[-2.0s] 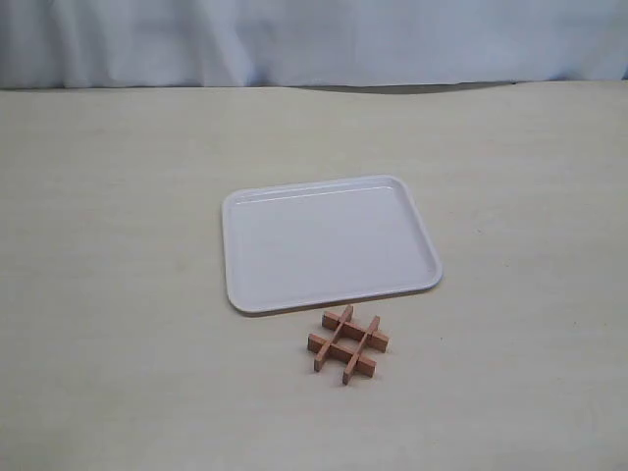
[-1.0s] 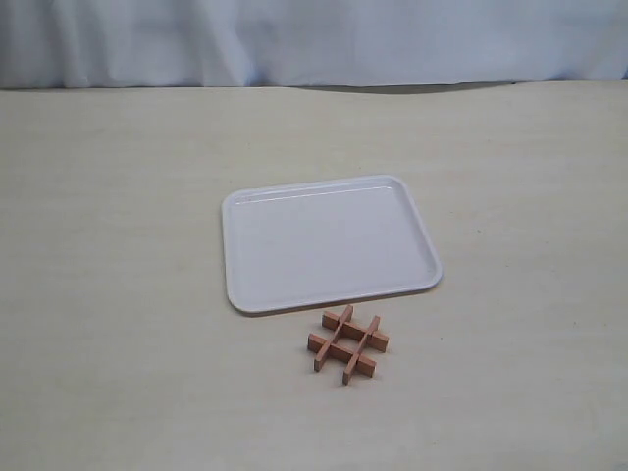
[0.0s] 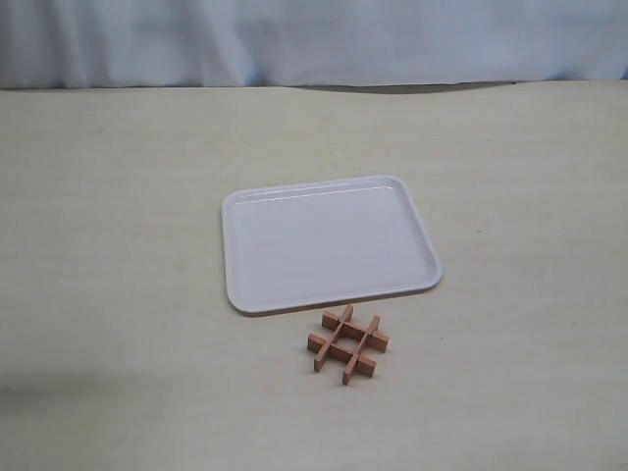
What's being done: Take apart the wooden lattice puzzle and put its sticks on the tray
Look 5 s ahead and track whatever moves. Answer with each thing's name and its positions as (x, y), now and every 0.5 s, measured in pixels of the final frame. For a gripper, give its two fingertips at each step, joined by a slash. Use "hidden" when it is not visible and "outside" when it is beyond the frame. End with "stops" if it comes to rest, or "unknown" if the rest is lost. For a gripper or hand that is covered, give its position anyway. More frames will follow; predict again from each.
notched wooden stick: (334, 338) (334, 338) (334, 338) hidden hidden hidden hidden (360, 261) (286, 191) (277, 209) (276, 213)
notched wooden stick: (355, 332) (355, 332) (355, 332) (355, 332) (358, 332) (365, 333) (372, 333) stops
robot's left gripper: outside (61, 219)/(61, 219) (283, 362)/(283, 362) (305, 360)/(338, 396) (302, 346)/(336, 381) (318, 354)/(326, 362) (324, 355)/(325, 357) (343, 289)/(345, 291) (258, 225)/(260, 225) (260, 235)/(262, 236) (257, 237)/(259, 238)

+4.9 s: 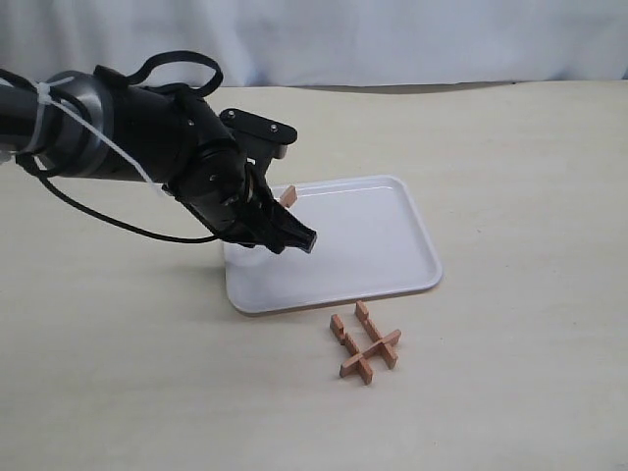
notched wooden stick: (276, 211) (277, 223) (279, 235) (280, 239) hidden (280, 239) (280, 239) hidden (280, 239) stops
notched wooden stick: (371, 352) (371, 352) (371, 352) (371, 352) (371, 352) (371, 352) (371, 352) (402, 295) (331, 200) (343, 226) (354, 251)
robot's left gripper: (258, 237)/(260, 238) (254, 236)/(262, 239) (237, 213)/(284, 231) (333, 262)/(381, 306) (326, 352)/(356, 395) (338, 352)/(366, 393) (346, 373)/(348, 378) (366, 323)/(369, 328) (312, 237)/(315, 240) (325, 259)/(329, 261) (308, 245)/(347, 273)

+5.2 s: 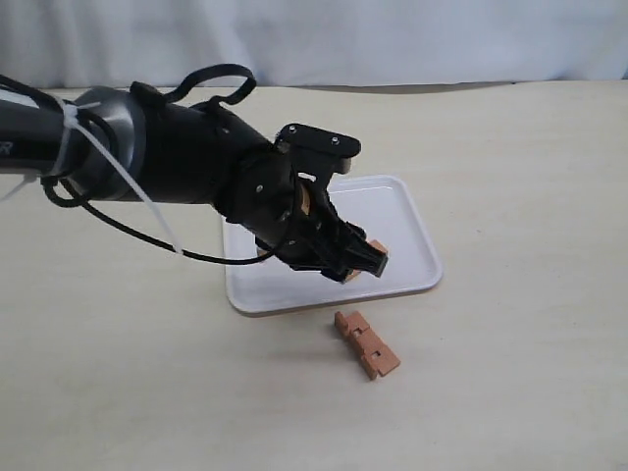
notched wooden stick: (356, 346) (356, 346) (356, 346) (356, 346) (347, 341) (356, 274) (312, 218) (314, 226) stops
robot's left gripper: (308, 254)/(354, 273) (330, 324)/(375, 341) (322, 326)/(363, 345) (325, 324)/(379, 347) (356, 330)/(360, 332) (369, 269)/(373, 271) (326, 204)/(329, 206) (318, 201)/(335, 214) (297, 188)/(345, 218) (373, 230)/(431, 267) (406, 271)/(474, 309)

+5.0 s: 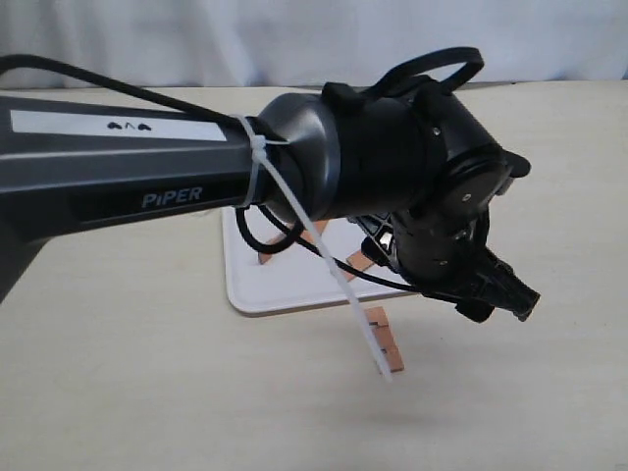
notched wooden stick: (383, 339) (383, 339) (383, 339) (379, 338) (378, 335) (378, 335) (378, 335) (378, 335) (380, 335) (398, 323) (411, 218)
robot's left gripper: (408, 269)/(476, 309) (371, 302)/(442, 327) (350, 324)/(414, 347) (358, 322)/(422, 341) (402, 318)/(403, 318) (401, 292)/(409, 296) (366, 312)/(409, 332) (374, 310)/(418, 330) (372, 314)/(415, 334) (413, 314)/(439, 327) (401, 192)/(426, 199)

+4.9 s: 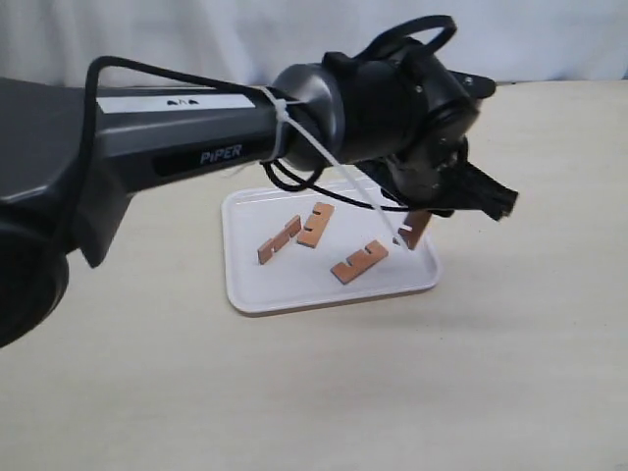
notched wooden stick: (419, 219) (371, 219) (369, 229) stops
robot's left gripper: (418, 199)/(444, 208) (368, 201)/(397, 208) (339, 191)/(368, 207) (187, 179)/(187, 179) outside outside outside outside outside outside outside

